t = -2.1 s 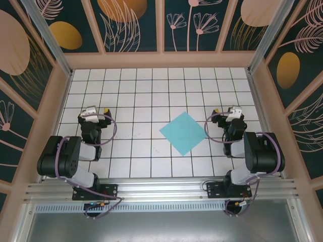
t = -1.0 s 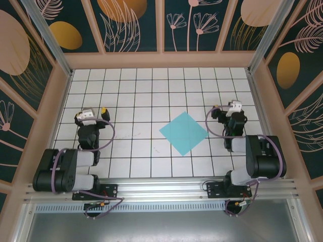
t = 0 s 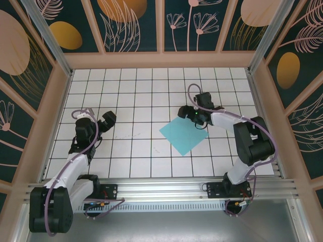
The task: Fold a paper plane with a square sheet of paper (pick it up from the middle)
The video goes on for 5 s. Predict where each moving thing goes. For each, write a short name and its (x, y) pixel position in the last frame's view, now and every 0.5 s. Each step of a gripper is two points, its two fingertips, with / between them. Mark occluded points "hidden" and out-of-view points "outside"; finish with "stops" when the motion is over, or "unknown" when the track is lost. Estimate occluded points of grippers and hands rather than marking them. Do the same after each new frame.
light blue paper sheet: (184, 133) (184, 133) (181, 133) (176, 133) (177, 134) (179, 138) (180, 139) (179, 137) stops
robot's left gripper: (101, 121)/(112, 113) (113, 125)/(124, 119) (114, 127)/(125, 120) (114, 128)/(125, 121) (118, 129)/(129, 122) (125, 130)/(137, 124) (130, 129)/(142, 124) (124, 123)/(137, 118) (117, 123)/(130, 117) (133, 128)/(146, 124) (134, 128)/(146, 125)
robot's right gripper: (181, 114)/(193, 118) (176, 132)/(188, 134) (172, 141)/(183, 143) (162, 134)/(171, 137) (172, 122)/(181, 125) (179, 131)/(188, 136) (174, 138)/(182, 140) (172, 139)/(180, 140) (172, 130)/(186, 131) (170, 133)/(185, 133) (171, 135)/(185, 135)

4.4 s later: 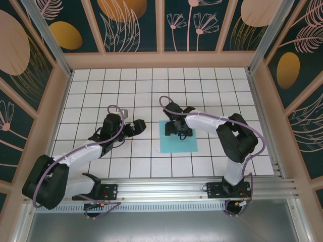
light blue paper sheet: (178, 136) (178, 136) (177, 136) (177, 135) (177, 132) (178, 130) (180, 131) (182, 131) stops
robot's left gripper: (132, 128)/(144, 124) (134, 128)/(146, 125) (134, 128)/(146, 125) (133, 127)/(146, 123) (133, 124)/(146, 120) (141, 122)/(153, 119) (150, 123)/(162, 121) (154, 123)/(167, 121) stops
robot's right gripper: (170, 133)/(186, 133) (171, 135)/(186, 135) (172, 135)/(184, 135) (172, 130)/(178, 130) (169, 122)/(174, 125) (178, 126)/(186, 130) (185, 128)/(193, 132) (187, 129)/(195, 133) stops

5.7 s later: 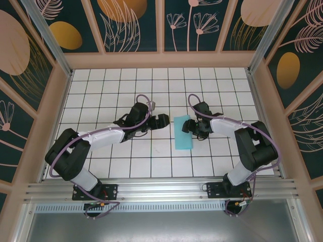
robot's left gripper: (157, 122)/(168, 120) (165, 123)/(172, 122) (176, 124)/(177, 124) (177, 128)/(178, 128) stops
robot's right gripper: (185, 130)/(196, 134) (186, 131)/(196, 134) (186, 131)/(196, 134) (186, 131)/(196, 134) (185, 131)/(196, 134) (186, 124)/(195, 127) (187, 131)/(187, 131) (189, 135)/(190, 135) (189, 139)/(189, 139) (189, 141)/(190, 141) (190, 147)/(191, 147)

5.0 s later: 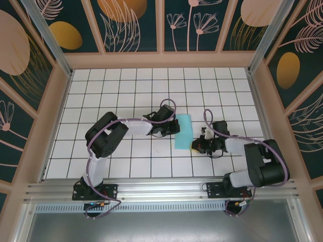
robot's right gripper: (190, 147)/(191, 147) (190, 140)/(190, 140) (190, 140)/(191, 140) (192, 134)/(192, 134) (192, 126)/(192, 126) (192, 127)/(193, 127) (192, 126)/(192, 126) (191, 118)/(191, 118) (191, 121)/(191, 121) (191, 119)/(191, 119) (191, 113)/(191, 113)

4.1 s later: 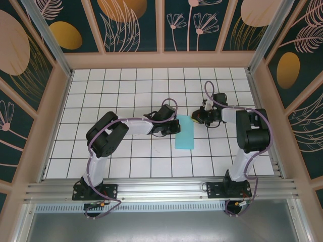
robot's right gripper: (191, 118)/(191, 118) (191, 118)/(191, 119) (191, 116)/(191, 117) (191, 113)/(191, 113) (191, 117)/(192, 117) (191, 119)/(192, 119) (192, 122)/(192, 122) (192, 133)/(192, 133) (191, 142)/(191, 143) (189, 144)/(190, 145) (190, 146)/(190, 147)

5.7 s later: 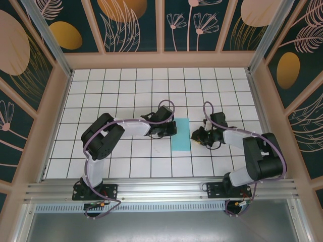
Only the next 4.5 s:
robot's left gripper: (174, 132)/(175, 132) (169, 130)/(170, 130) (165, 130)/(168, 129) (162, 137)/(167, 136) (164, 140)/(169, 138) (164, 140)/(169, 138) (164, 140)/(169, 138) (165, 142)/(170, 140) (167, 145)/(172, 144) (167, 146)/(172, 144)
robot's right gripper: (192, 138)/(194, 139) (187, 137)/(189, 138) (182, 136)/(184, 137) (185, 133)/(188, 134) (185, 137)/(187, 138) (184, 138)/(186, 139) stops

